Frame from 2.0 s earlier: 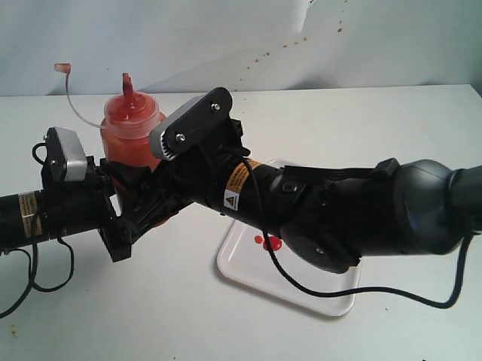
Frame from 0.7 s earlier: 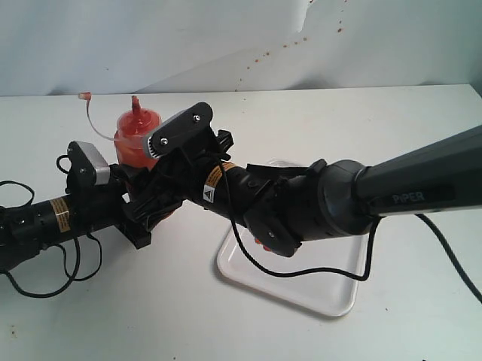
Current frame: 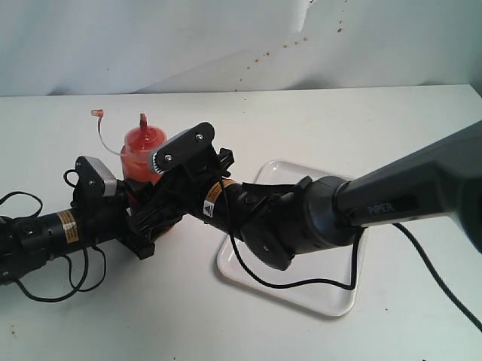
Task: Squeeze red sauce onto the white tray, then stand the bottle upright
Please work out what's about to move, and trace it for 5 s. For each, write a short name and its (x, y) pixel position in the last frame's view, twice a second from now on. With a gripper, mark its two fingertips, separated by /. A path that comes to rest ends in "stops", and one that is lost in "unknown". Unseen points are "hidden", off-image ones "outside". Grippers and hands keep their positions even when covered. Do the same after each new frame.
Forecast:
robot's left gripper: (159, 189)/(181, 211) (160, 190)/(182, 211) (150, 184)/(183, 210) (151, 187)/(185, 216) (125, 178)/(152, 210) (97, 176)/(121, 205) (97, 175)/(120, 205) (97, 175)/(120, 205) (96, 175)/(120, 204) (95, 172)/(119, 201) (85, 142)/(104, 179)
robot's right gripper: (130, 180)/(168, 156) (131, 181)/(169, 156) (132, 182)/(170, 158) (133, 182)/(171, 157) (127, 171)/(165, 147) (130, 177)/(167, 153) (117, 178)/(174, 142) (127, 187)/(183, 147) (147, 195)/(174, 171) (184, 136)/(184, 136) (308, 124)/(308, 124)

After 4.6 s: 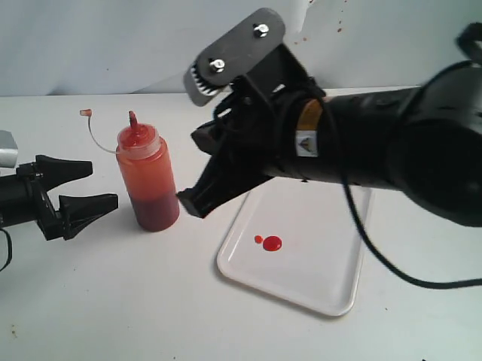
robot's left gripper: (95, 166)/(117, 199) (78, 129)/(99, 166) (56, 92)/(79, 114) (45, 73)/(45, 73) (43, 70)/(43, 70) (41, 66)/(41, 66) (42, 67)/(42, 67) (42, 67)/(42, 67) (42, 67)/(42, 67) (42, 67)/(42, 67) (31, 64)/(31, 64)
robot's right gripper: (205, 136)/(205, 136) (315, 118)/(315, 118) (336, 86)/(336, 86) (405, 37)/(405, 37) stops

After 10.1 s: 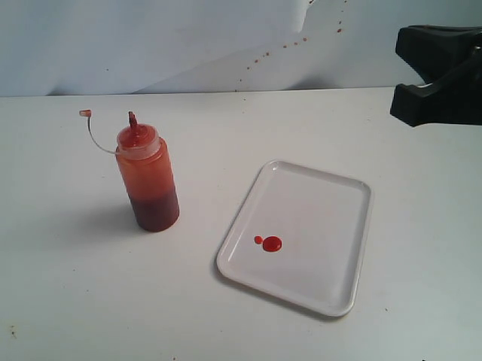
robot's right gripper: (406, 35)/(406, 35) (406, 35)/(406, 35) (406, 35)/(406, 35) (406, 35)/(406, 35) (406, 35)/(406, 35) (406, 35)/(406, 35) (406, 35)/(406, 35) (468, 28)/(468, 28) outside (387, 61)/(387, 61) outside

